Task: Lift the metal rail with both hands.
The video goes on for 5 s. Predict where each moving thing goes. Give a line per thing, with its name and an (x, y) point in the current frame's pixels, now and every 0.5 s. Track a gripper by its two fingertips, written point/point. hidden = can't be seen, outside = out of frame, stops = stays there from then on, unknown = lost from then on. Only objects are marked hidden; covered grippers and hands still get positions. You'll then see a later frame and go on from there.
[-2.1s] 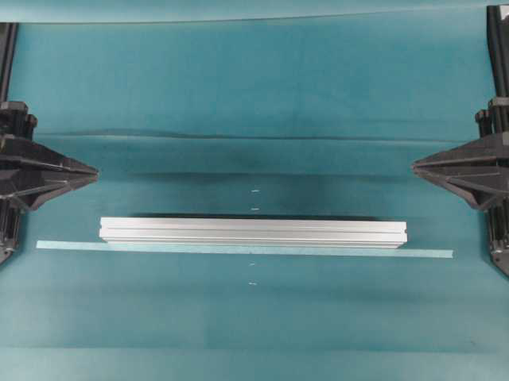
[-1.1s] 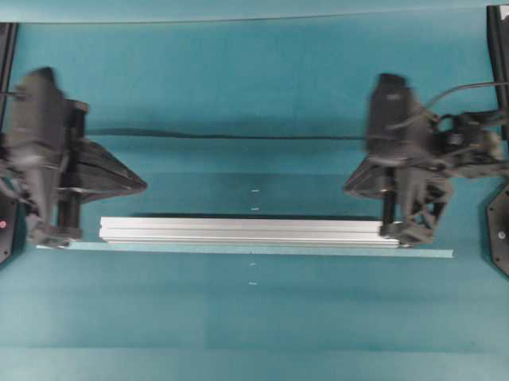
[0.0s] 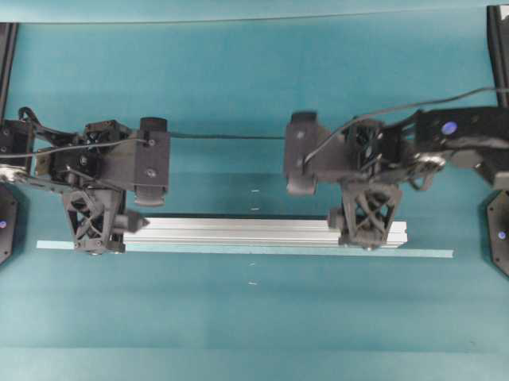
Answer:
silver metal rail: (253, 233) (253, 233) (253, 233) (253, 233) (253, 233) (253, 233) (253, 232) (254, 231) (255, 220) (253, 202) (253, 183)
robot's left gripper: (155, 187)/(152, 228) (157, 187)/(152, 241) (163, 198)/(160, 250) (165, 202)/(162, 252) (173, 206)/(170, 255) (176, 212)/(174, 251) (176, 229)/(174, 245) (175, 229)/(173, 245) (164, 215)/(162, 233) (151, 194)/(150, 214) (142, 175)/(141, 198)
robot's right gripper: (329, 233)/(328, 183) (330, 245)/(327, 190) (333, 266)/(328, 213) (329, 258)/(325, 207) (331, 262)/(328, 213) (330, 261)/(328, 214) (330, 249)/(329, 229) (331, 249)/(330, 229) (344, 237)/(343, 215) (355, 223)/(355, 198) (372, 207)/(373, 180)

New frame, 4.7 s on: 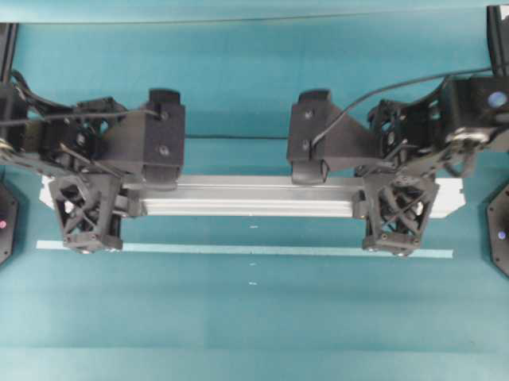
silver metal rail: (252, 196) (254, 175) (252, 170) (251, 171) (251, 188) (254, 203) (254, 215) (253, 224) (252, 228) stops
robot's left gripper: (148, 187)/(147, 208) (133, 168)/(132, 192) (129, 166)/(128, 190) (129, 168)/(127, 192) (150, 184)/(149, 205) (165, 199)/(165, 217) (176, 213)/(176, 230) (177, 221)/(177, 237) (176, 223)/(176, 239) (177, 227)/(177, 243) (179, 229)/(178, 245)
robot's right gripper: (358, 217)/(358, 191) (383, 200)/(384, 171) (381, 197)/(382, 166) (377, 197)/(379, 167) (354, 210)/(357, 185) (342, 221)/(344, 199) (333, 232)/(334, 211) (327, 241)/(328, 221) (324, 245)/(325, 225) (325, 250)/(325, 230) (325, 251)/(326, 231)

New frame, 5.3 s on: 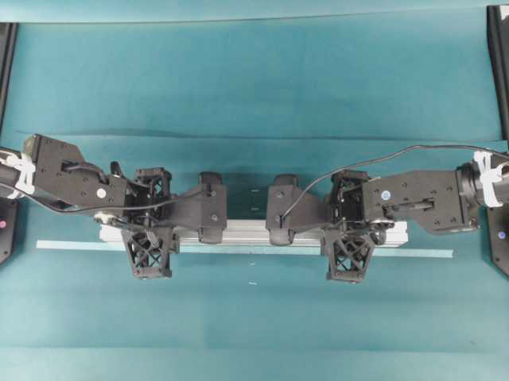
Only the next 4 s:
silver metal rail: (254, 233) (244, 233) stops
robot's left gripper: (182, 230)/(181, 246) (184, 220)/(182, 263) (184, 216)/(182, 259) (176, 196)/(172, 245) (167, 178)/(162, 232) (158, 161)/(153, 220) (116, 137)/(107, 203) (104, 133)/(94, 199) (103, 133)/(94, 199)
robot's right gripper: (326, 251)/(326, 231) (317, 260)/(318, 225) (329, 261)/(331, 211) (345, 223)/(350, 167) (353, 204)/(358, 143) (386, 190)/(390, 124) (428, 177)/(429, 104) (448, 173)/(447, 98) (448, 173)/(447, 99)

